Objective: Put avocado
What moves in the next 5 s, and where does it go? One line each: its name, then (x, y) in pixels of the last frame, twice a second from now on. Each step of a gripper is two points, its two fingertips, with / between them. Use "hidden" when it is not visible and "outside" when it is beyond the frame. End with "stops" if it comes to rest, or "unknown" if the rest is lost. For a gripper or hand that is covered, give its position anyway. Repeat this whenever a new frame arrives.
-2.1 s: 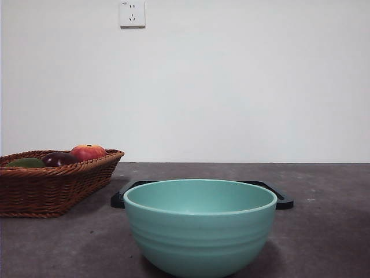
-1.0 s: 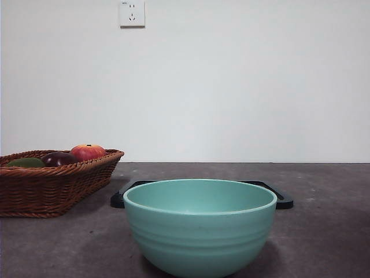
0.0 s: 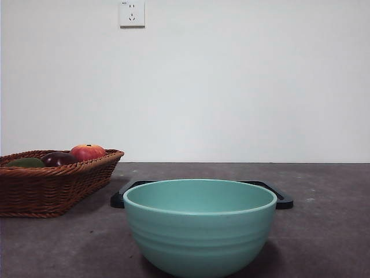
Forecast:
green avocado: (25, 170) (25, 170) (25, 170) (25, 170) (25, 170) (25, 170) (25, 170) (25, 170) (40, 130) (66, 69) (135, 32)
left gripper: outside outside outside outside outside (38, 100)/(0, 107) (47, 175)/(0, 185) (44, 178)/(7, 185) (57, 134)/(27, 144) (86, 67)/(52, 85) (163, 22)/(125, 64)

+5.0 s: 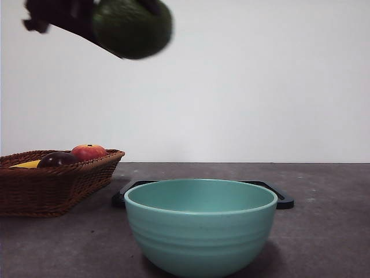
green avocado: (132, 26) (190, 173) (202, 199) (204, 217) (205, 218) (205, 218) (205, 218) (205, 218) (206, 218) (207, 206) (200, 165)
teal bowl: (200, 226) (200, 226) (200, 226) (199, 226) (199, 226) (199, 226) (199, 226) (199, 226) (201, 226) (205, 214) (201, 173)
left gripper: (160, 14)/(123, 58) (218, 186)/(164, 188) (226, 215)/(172, 214) (256, 210)/(181, 213) (202, 7)/(123, 48) outside outside outside outside outside outside
right gripper: outside outside outside outside outside outside outside (271, 52)/(323, 94) (249, 190)/(303, 203) (253, 220)/(279, 226) (243, 168)/(248, 170)

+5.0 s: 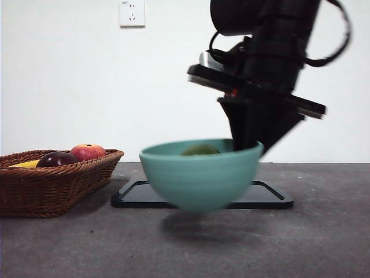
green avocado: (201, 165) (193, 161) (197, 170) stops
teal bowl: (201, 174) (191, 166) (195, 175) stops
right gripper: (244, 168)/(249, 170) (218, 166)/(223, 167) (216, 165)/(247, 171) (256, 51)/(310, 59) (314, 5)/(358, 10) outside outside outside outside outside outside

